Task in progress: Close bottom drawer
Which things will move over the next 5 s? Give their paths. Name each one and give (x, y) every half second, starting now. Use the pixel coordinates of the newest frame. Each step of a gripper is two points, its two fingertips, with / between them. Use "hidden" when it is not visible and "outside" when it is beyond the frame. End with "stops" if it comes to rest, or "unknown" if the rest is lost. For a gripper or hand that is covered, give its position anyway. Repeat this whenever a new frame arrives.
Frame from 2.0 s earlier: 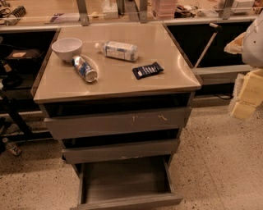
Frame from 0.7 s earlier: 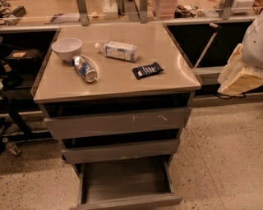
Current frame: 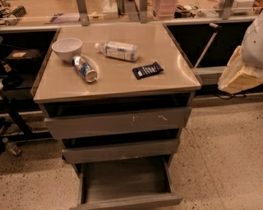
robot gripper with yellow fingers: (220, 89)/(219, 84) (214, 104)/(213, 100) (201, 135)/(201, 130) (192, 151)/(192, 147) (193, 152)/(192, 148) (186, 177)/(185, 173) (179, 199)/(179, 195) (178, 202)/(178, 198) (173, 208)/(173, 208) (166, 208)/(166, 208) (163, 208)/(163, 208)

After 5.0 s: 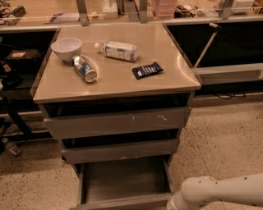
gray wooden drawer: (125, 183) (125, 183) (125, 183) (125, 183) (125, 183) (125, 182) (125, 182) (125, 181) (125, 178) stops
robot gripper with yellow fingers: (163, 208)/(163, 208) (159, 208)/(160, 208) (156, 208)/(156, 208) (154, 208)/(155, 205) (153, 208)/(153, 206) (152, 208)/(152, 205) (149, 206)/(150, 203) (147, 204)/(148, 201) (146, 201)/(146, 198) stops

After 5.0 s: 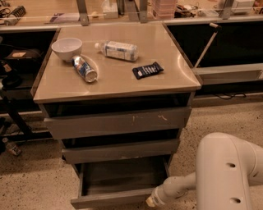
gray wooden drawer: (124, 176) (124, 173) (123, 169) (123, 169) (123, 169) (123, 169) (123, 169) (123, 167) (123, 165) stops
robot gripper with yellow fingers: (146, 202)/(146, 198) (142, 206)/(151, 193) (138, 208)/(155, 187) (140, 208)/(153, 191) (145, 203)/(147, 199) (144, 199)/(145, 196) (143, 195)/(143, 192) (141, 191)/(142, 188) (140, 188)/(141, 185) (138, 190)/(143, 183) (136, 192)/(145, 182)

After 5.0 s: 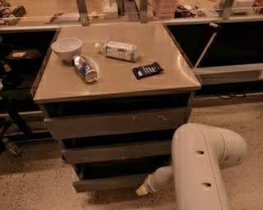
gray wooden drawer: (122, 164) (122, 161) (122, 161) (122, 161) (122, 161) (122, 161) (122, 161) (122, 159) (122, 157) stops
robot gripper with yellow fingers: (136, 192)/(145, 182) (132, 199)/(151, 176) (134, 196)/(148, 178) (137, 192)/(145, 182) (141, 188)/(141, 185) (140, 183)/(141, 180) (140, 178)/(141, 176) (139, 176)/(140, 173) (138, 173)/(139, 171) stops

